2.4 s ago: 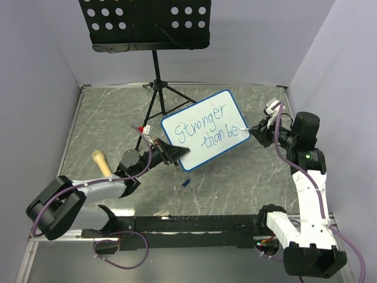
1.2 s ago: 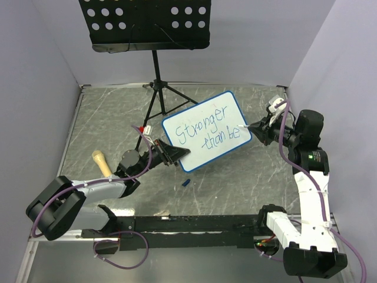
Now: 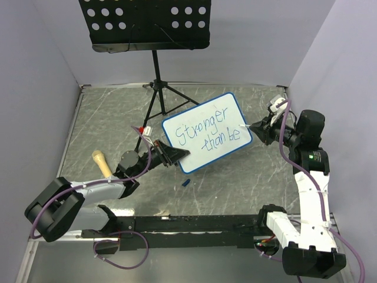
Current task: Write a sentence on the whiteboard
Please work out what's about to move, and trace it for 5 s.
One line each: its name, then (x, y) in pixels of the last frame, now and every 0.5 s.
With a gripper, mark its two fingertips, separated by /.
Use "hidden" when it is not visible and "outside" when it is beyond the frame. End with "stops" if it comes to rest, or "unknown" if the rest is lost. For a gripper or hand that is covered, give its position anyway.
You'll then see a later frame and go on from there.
white marker pen: (250, 126) (250, 126) (250, 126) (251, 125) (251, 124) (250, 130) (249, 137) (248, 136) (248, 128) stops
robot's right gripper: (250, 126)/(252, 124) (250, 126)/(251, 125) (249, 126)/(251, 124) (251, 125)/(253, 124) (252, 124)/(253, 123) (250, 127)/(251, 126) (249, 136)/(250, 134) (248, 135)/(249, 133) (248, 127)/(249, 126) (251, 126)/(252, 125) (248, 129)/(250, 127)

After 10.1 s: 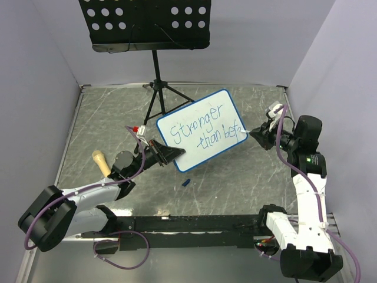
white marker pen: (250, 132) (249, 131) (248, 131) (243, 137) (238, 140) stops
robot's right gripper: (250, 132)/(252, 130) (249, 130)/(250, 129) (248, 131)/(249, 130) (242, 139)/(243, 137) (237, 140)/(238, 139) (237, 140)/(239, 139) (238, 142)/(239, 140) (238, 144)/(239, 142) (239, 140)/(240, 138) stops

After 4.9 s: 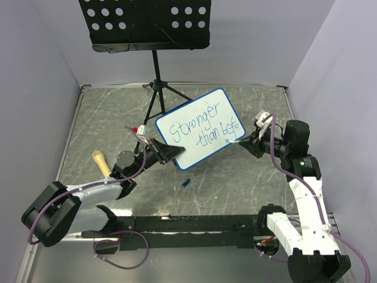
blue-framed whiteboard: (200, 129) (200, 129) (200, 130) (199, 130) (198, 129) (197, 141) (185, 144) (177, 135) (182, 131) (187, 132) (188, 128)
robot's left gripper: (184, 147)/(184, 147) (184, 148)/(184, 148) (184, 148)/(184, 148) (183, 147)/(184, 147) (182, 148)/(182, 148) (181, 156)/(181, 156) (168, 162)/(168, 162) (155, 148)/(156, 149) (160, 145)/(161, 145) (170, 142)/(170, 143) (171, 138)/(171, 138)
robot's right gripper: (239, 142)/(241, 140) (242, 139)/(243, 137) (240, 139)/(241, 137) (240, 142)/(242, 140) (242, 139)/(243, 137) (240, 139)/(241, 137) (239, 143)/(241, 142) (239, 149)/(240, 147) stops

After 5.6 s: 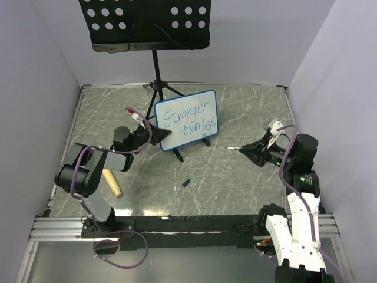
blue-framed whiteboard: (187, 120) (182, 123) (182, 126) (177, 130) (177, 130) (179, 133) stops
robot's left gripper: (171, 130)/(171, 130) (168, 136)/(168, 136) (170, 143)/(170, 143) (166, 153)/(171, 155) (159, 148)/(171, 153) (143, 148)/(155, 150) (159, 169)/(172, 172) (183, 181)/(199, 191) (183, 178)/(194, 184) (186, 182)/(192, 186) (189, 183)/(190, 184)

